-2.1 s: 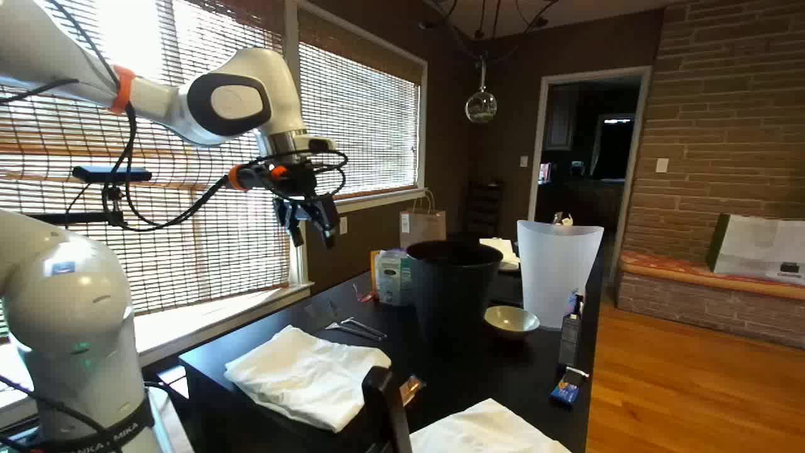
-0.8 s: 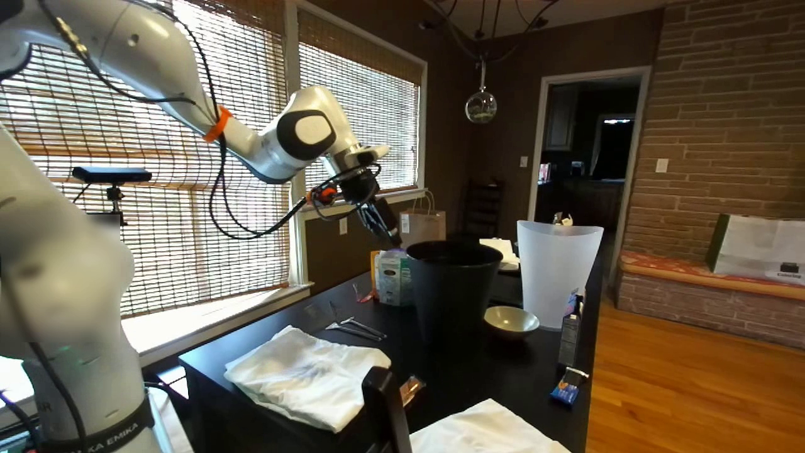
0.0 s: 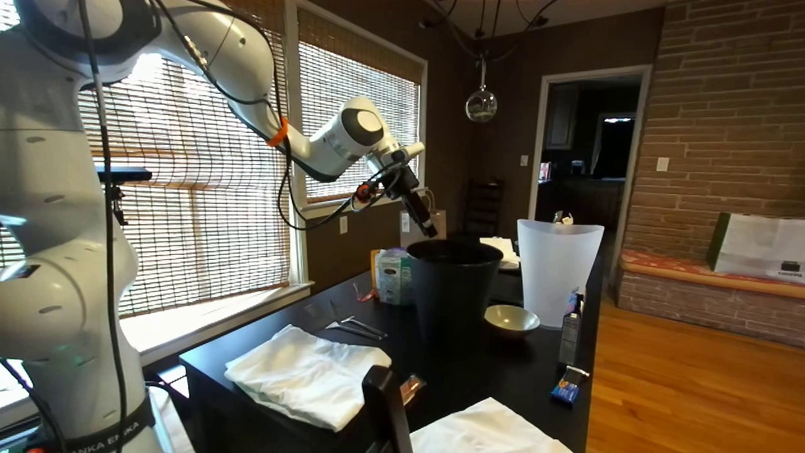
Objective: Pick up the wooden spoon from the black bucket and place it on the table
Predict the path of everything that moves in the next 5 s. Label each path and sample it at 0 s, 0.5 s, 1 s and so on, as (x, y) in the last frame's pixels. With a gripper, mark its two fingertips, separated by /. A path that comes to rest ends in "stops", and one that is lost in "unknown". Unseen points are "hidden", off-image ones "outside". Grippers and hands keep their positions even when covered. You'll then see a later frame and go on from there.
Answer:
gripper: (435, 236)/(430, 234) (436, 240)/(433, 238) (450, 249)/(445, 244) (459, 256)/(452, 248) (462, 260)/(455, 251) (469, 263)/(462, 255) (474, 271)/(468, 263) (481, 272)/(474, 264) (486, 270)/(479, 263) stops

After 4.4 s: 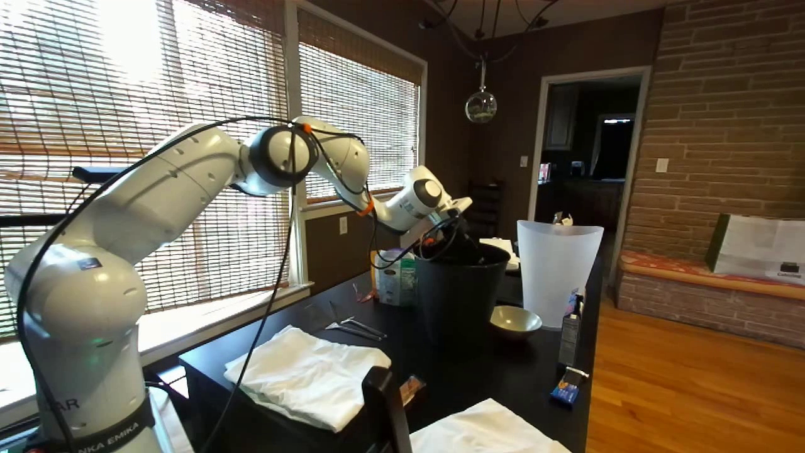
gripper: (487, 267)/(482, 261) (488, 269)/(484, 263) (492, 269)/(489, 263) (491, 268)/(492, 263) (490, 269)/(494, 263) (492, 271)/(496, 266) (495, 271)/(497, 269) stops

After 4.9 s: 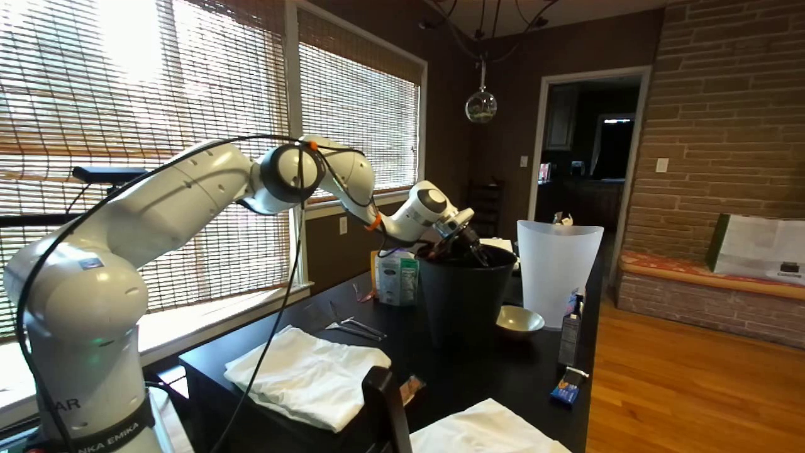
wooden spoon: hidden hidden hidden hidden (469, 289) (471, 283) (475, 267) (483, 258) (492, 247) (496, 234) (493, 228)
gripper: (496, 279)/(500, 272) (498, 281)/(502, 275) (503, 282)/(504, 279) (503, 282)/(504, 280) (502, 276)/(503, 273) (501, 263)/(502, 261) (504, 245)/(505, 243) (514, 234)/(515, 231) (528, 224)/(529, 221) (532, 218)/(534, 214) (532, 218)/(535, 215)

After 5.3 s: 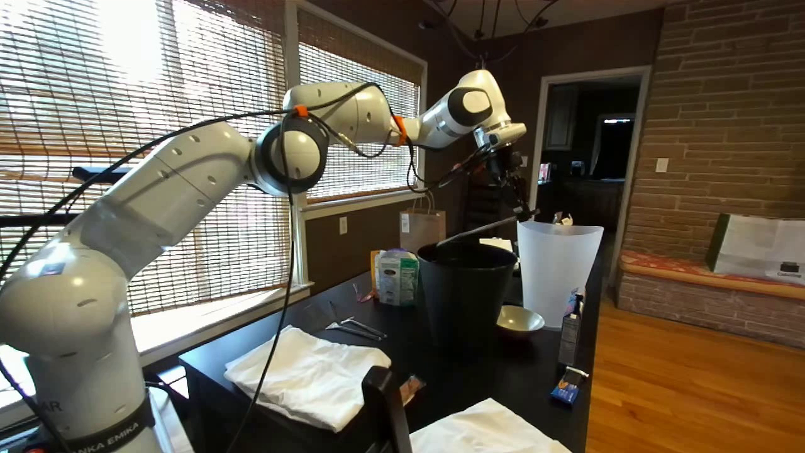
wooden spoon: (488, 226) (476, 226) (467, 222) (458, 217) (447, 211) (426, 218) (398, 243) (394, 262) (413, 287) (425, 318) (434, 347)
gripper: (526, 220)/(529, 218) (517, 222)/(520, 220) (516, 224)/(518, 222) (506, 215)/(506, 213) (495, 215)/(496, 213) (474, 226)/(475, 225) (442, 255)/(443, 254) (439, 277)/(441, 275) (458, 298)/(461, 295) (473, 327)/(475, 323) (480, 360)/(483, 355)

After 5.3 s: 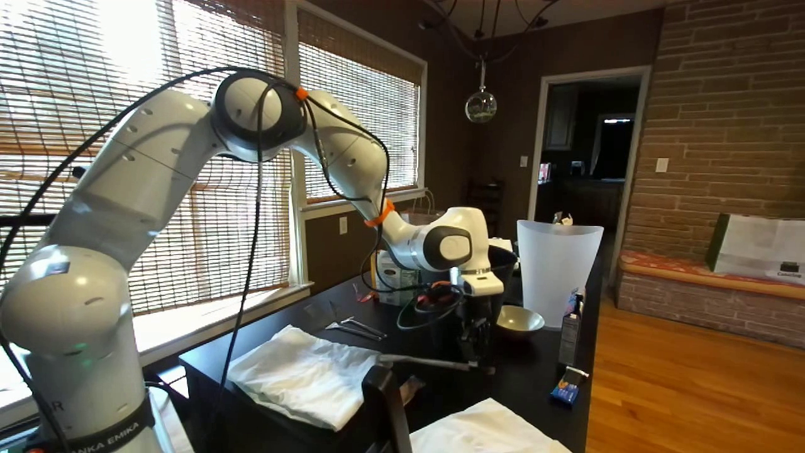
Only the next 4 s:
wooden spoon: (435, 362) (446, 366) (450, 370) (451, 372) (450, 378) (449, 384) stops
gripper: (478, 375)/(482, 371) (484, 380)/(489, 376) (487, 387)/(493, 383) (488, 392)/(494, 388) (488, 394)/(493, 390) (486, 400)/(495, 392) (483, 385)/(499, 371) (486, 359)/(495, 347) (481, 320)/(481, 309)

